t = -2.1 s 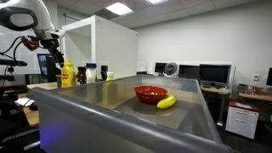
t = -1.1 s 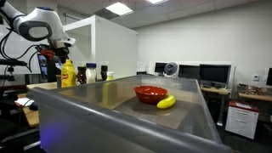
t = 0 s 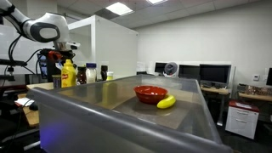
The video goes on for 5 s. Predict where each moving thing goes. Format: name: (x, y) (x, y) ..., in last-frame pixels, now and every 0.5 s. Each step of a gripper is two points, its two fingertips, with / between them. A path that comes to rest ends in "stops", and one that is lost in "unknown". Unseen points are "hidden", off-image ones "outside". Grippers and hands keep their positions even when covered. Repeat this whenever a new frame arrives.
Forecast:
rectangular tin can: (59, 82) (55, 82) (54, 82) (52, 82) (52, 82) (52, 82) (52, 82) (52, 82) (52, 82) (57, 82) (57, 82)
gripper: (72, 76)/(72, 76) (64, 77)/(64, 77) (61, 78)/(61, 78) (56, 78)/(56, 78) (50, 78)/(50, 78) (45, 78)/(45, 78) (42, 76)/(42, 76) (43, 75)/(43, 76) (48, 76)/(48, 76) (57, 77)/(57, 77) (63, 77)/(62, 77)

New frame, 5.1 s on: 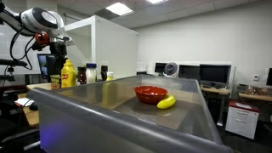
gripper: (63, 77)/(63, 77) (67, 77)/(67, 77) (69, 77)/(69, 78) (70, 74)/(69, 75) (70, 64)/(67, 67) (71, 62)/(63, 63) (70, 66)/(59, 66) (72, 70)/(61, 70) (76, 73)/(66, 72) (77, 74)/(68, 72) (77, 75)/(70, 72)

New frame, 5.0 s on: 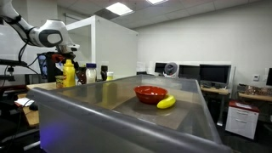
blue sponge: (74, 81) (74, 81) (74, 81) (74, 81) (74, 81) (74, 81) (74, 81) (74, 79) (70, 77) (65, 74) (59, 75)
gripper: (77, 75)/(70, 72) (74, 76)/(67, 73) (79, 75)/(73, 73) (81, 75)/(75, 72) (79, 76)/(73, 74) (79, 78)/(73, 76) (82, 79)/(75, 77) (81, 79)/(75, 77) (76, 78)/(72, 76) (70, 76)/(67, 74) (64, 77)/(61, 74)

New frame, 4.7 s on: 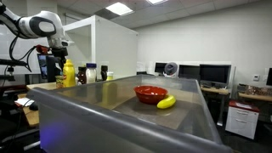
blue sponge: (63, 74) (57, 75) (50, 77) (44, 78) (37, 79) (41, 79) (47, 78) (50, 78) (47, 79) (52, 82) (54, 84)
gripper: (68, 76)/(65, 74) (61, 78)/(59, 76) (53, 81)/(51, 78) (49, 80)/(43, 78) (44, 81)/(35, 80) (48, 81)/(36, 80) (54, 80)/(41, 79) (62, 79)/(49, 79) (59, 81)/(46, 81) (61, 83)/(48, 83) (63, 84)/(50, 84)

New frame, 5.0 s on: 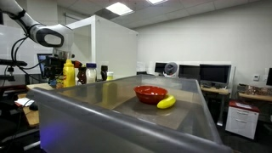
gripper: (63, 84)/(50, 84) (64, 85)/(51, 85) (65, 82)/(50, 82) (60, 68)/(44, 67) (58, 69)/(43, 67) (56, 76)/(46, 73) (54, 83)/(51, 80) (56, 83)/(56, 83) (61, 85)/(61, 85) (62, 86)/(62, 86) (59, 79)/(59, 79)

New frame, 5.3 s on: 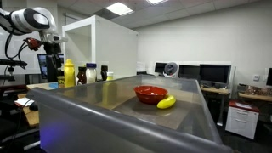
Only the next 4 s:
gripper: (60, 74)/(60, 74) (64, 67)/(63, 67) (69, 59)/(63, 59) (73, 52)/(61, 51) (76, 47)/(64, 46) (78, 45)/(66, 45) (77, 43)/(66, 43) stops

